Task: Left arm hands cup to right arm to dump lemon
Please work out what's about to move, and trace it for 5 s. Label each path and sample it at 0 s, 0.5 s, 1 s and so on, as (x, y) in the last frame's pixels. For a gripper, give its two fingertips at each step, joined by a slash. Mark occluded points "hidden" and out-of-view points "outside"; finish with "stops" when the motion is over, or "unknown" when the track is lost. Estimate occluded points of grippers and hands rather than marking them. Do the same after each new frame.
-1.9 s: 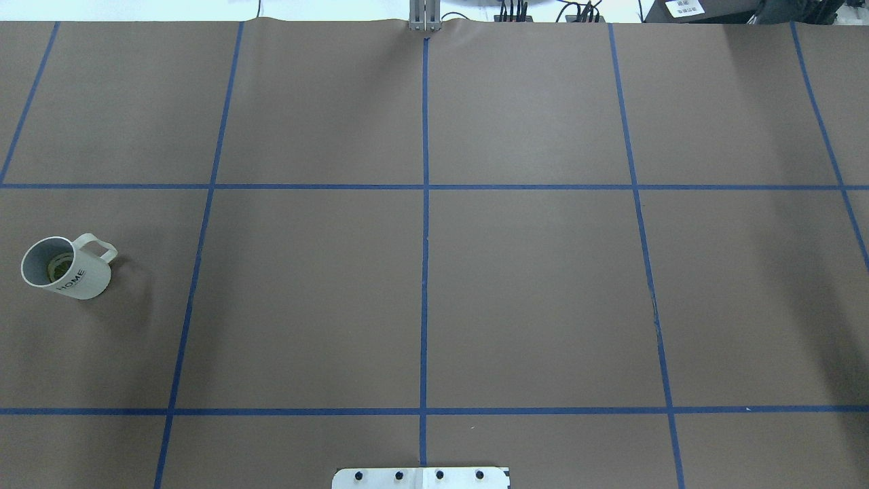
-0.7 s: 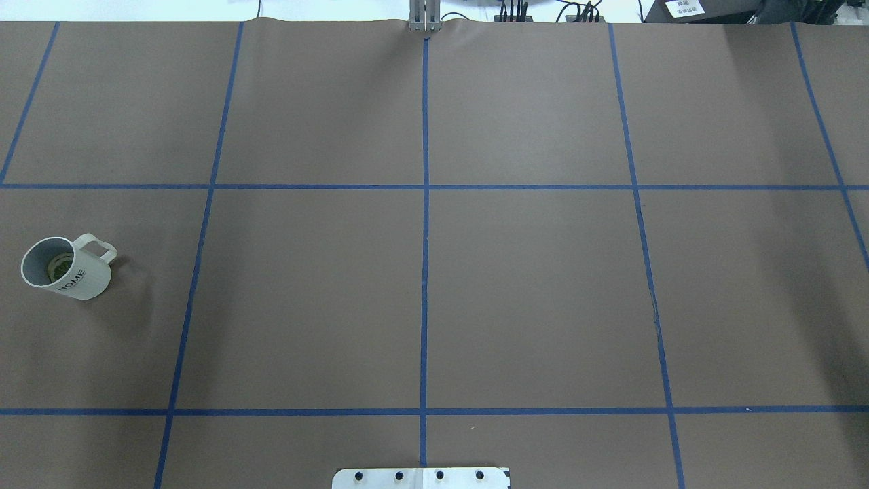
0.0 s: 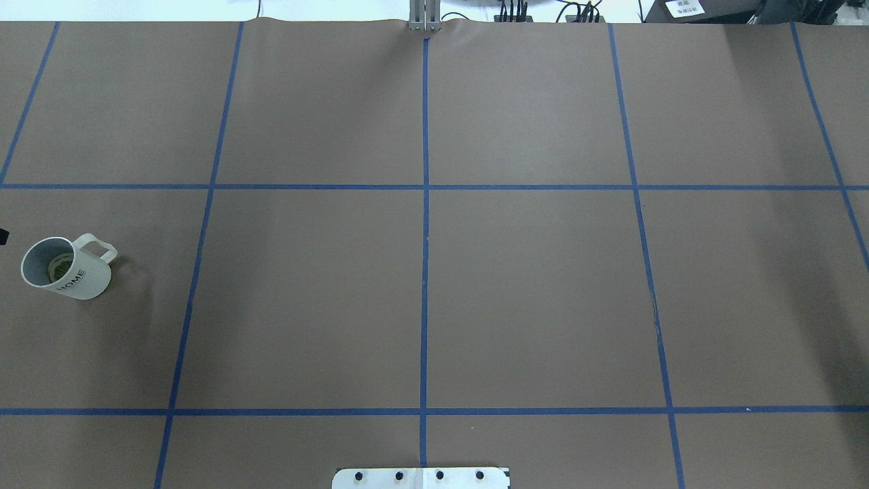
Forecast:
white mug: (69, 268) (69, 268) (69, 268) (69, 268) (69, 268) (88, 261) (109, 253) (164, 228) (290, 214) (395, 208) (438, 205)
yellow-green lemon: (62, 269) (62, 269) (62, 269) (62, 269) (62, 269) (82, 263) (104, 256) (161, 233) (289, 220) (396, 213) (439, 209)
robot's left gripper: outside/(2, 239) outside/(26, 243) outside/(36, 250) outside/(41, 251) (8, 260)/(58, 265) (33, 270)/(58, 273) (61, 269)/(63, 269) (130, 232)/(133, 231) (270, 231)/(273, 230) (369, 220)/(372, 218) (417, 216)/(420, 215)
robot's right gripper: outside outside outside outside outside outside outside outside (861, 207)/outside (764, 190)/(802, 180) (630, 196)/(671, 184)

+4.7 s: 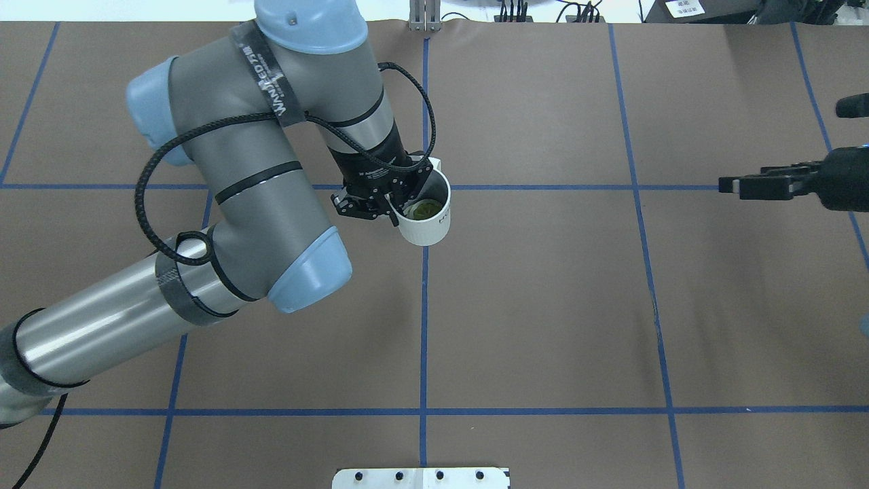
white mug: (422, 206) (447, 204) (456, 195) (456, 156) (462, 157) (469, 160) (475, 164) (482, 173) (488, 182) (494, 190) (497, 194)
yellow-green lemon: (424, 211) (447, 208) (456, 198) (455, 160) (461, 161) (467, 163) (473, 167) (479, 177) (485, 187) (491, 196) (494, 200)
robot's left gripper: (394, 219)/(396, 218) (421, 216)/(424, 214) (429, 207)/(432, 206) (428, 171)/(431, 170) (437, 166)/(440, 164) (445, 174)/(447, 172) (448, 179)/(450, 177) (449, 182)/(451, 180) (459, 200)/(462, 198) (466, 212)/(468, 210) (469, 216)/(471, 213)
robot's right gripper: (719, 186)/(757, 176) (586, 203)/(628, 193) (487, 209)/(531, 201) (448, 241)/(500, 226) (440, 242)/(496, 225) (436, 232)/(493, 216) (444, 213)/(503, 200) (449, 205)/(508, 193) stops

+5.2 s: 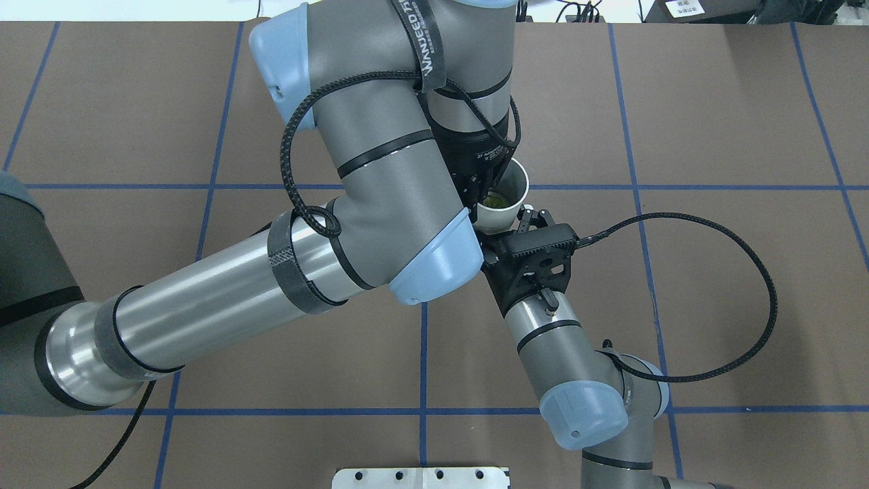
white mug: (498, 196) (500, 197) (502, 190) (576, 183) (710, 185) (804, 194) hidden hidden hidden hidden hidden
yellow-green lemon: (496, 202) (497, 205) (500, 200) (543, 196) hidden hidden hidden hidden hidden hidden hidden
robot's left gripper: (470, 217)/(473, 215) (462, 227)/(489, 203) (441, 201)/(494, 153) (352, 189)/(411, 142) (324, 187)/(384, 141) (318, 190)/(378, 145) (322, 198)/(382, 155) (323, 199)/(384, 160) stops
robot's right gripper: (455, 207)/(509, 196) (457, 208)/(508, 197) (461, 204)/(512, 194) (534, 198)/(584, 189) (659, 192)/(703, 191) (777, 207)/(803, 215) outside outside outside outside outside

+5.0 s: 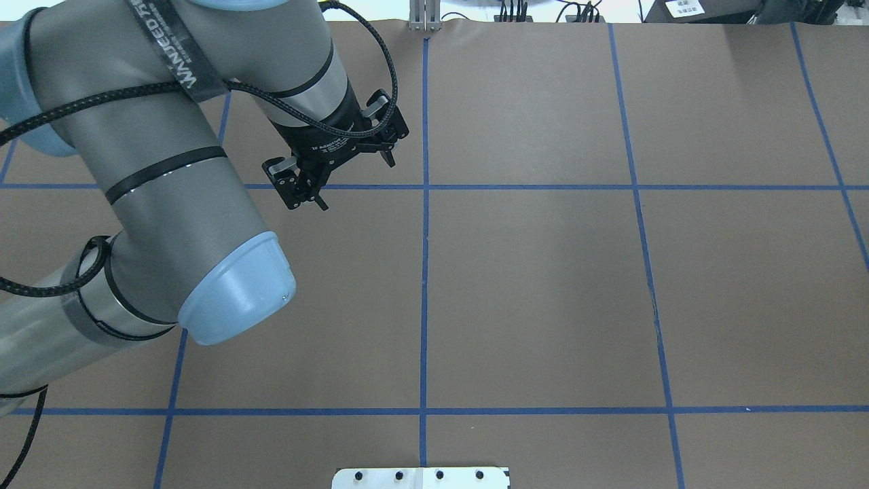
robot's right gripper: outside outside outside outside outside outside outside outside outside outside (865, 57)/(840, 102)

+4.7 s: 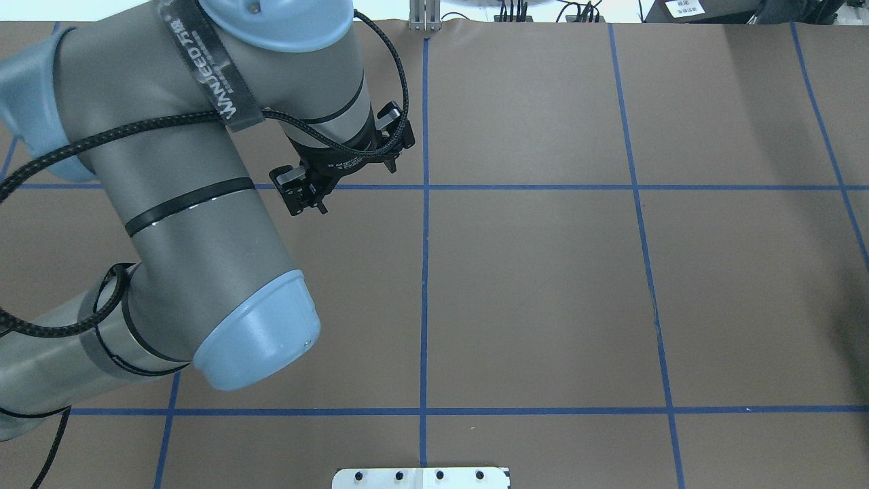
white mug: hidden hidden (715, 52) (635, 80) (561, 107) (525, 135) (513, 155) (505, 168) stops
robot's left gripper: (324, 204)/(386, 168) (331, 212)/(393, 176) (335, 216)/(398, 180) (341, 213)/(404, 177) (357, 207)/(422, 168) (407, 176)/(470, 132) (426, 161)/(487, 119) (448, 177)/(512, 140) (445, 191)/(506, 153) (441, 187)/(498, 151) (443, 188)/(494, 156)
robot's right gripper: outside (810, 49)/(800, 91) (660, 49)/(683, 80) (558, 81)/(599, 102) (514, 120)/(564, 131) (486, 150)/(540, 154) (475, 171)/(529, 172) (469, 174)/(524, 175) stops

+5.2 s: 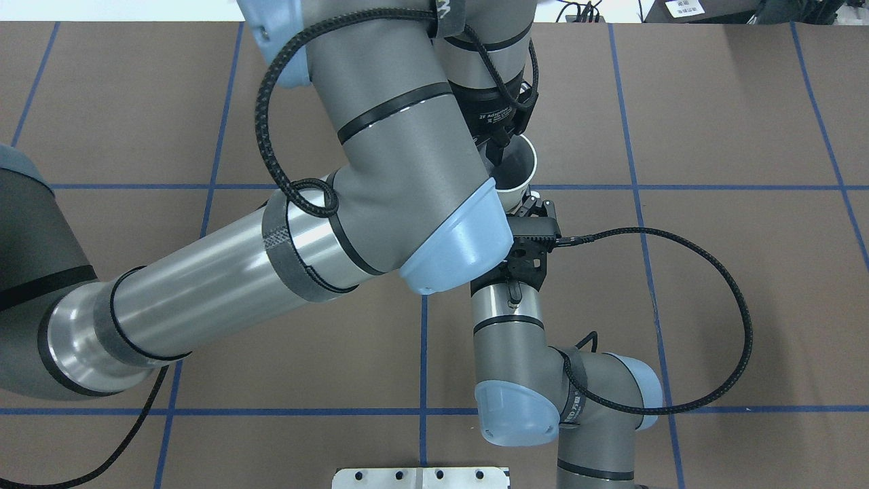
white mug: (504, 171) (504, 171) (504, 171) (504, 171) (506, 170) (509, 169) (509, 152) (421, 158) (300, 171) (198, 185) (109, 209)
robot's left gripper: (447, 188)/(492, 160) (457, 187)/(487, 169) (459, 188)/(484, 172) (462, 189)/(484, 175) (473, 184)/(476, 182) (476, 182)/(478, 181) (477, 162)/(479, 161) (399, 164)/(402, 163) (259, 178)/(262, 177) (161, 186)/(163, 186) (57, 210)/(59, 210)
robot's right gripper: (462, 176)/(519, 178) (462, 176)/(519, 177) (462, 176)/(520, 177) (462, 176)/(519, 177) (462, 176)/(519, 177) (459, 185)/(522, 186) (457, 202)/(519, 201) (466, 207)/(524, 202) (506, 210)/(559, 197) (606, 193)/(656, 175) (747, 190)/(794, 167)

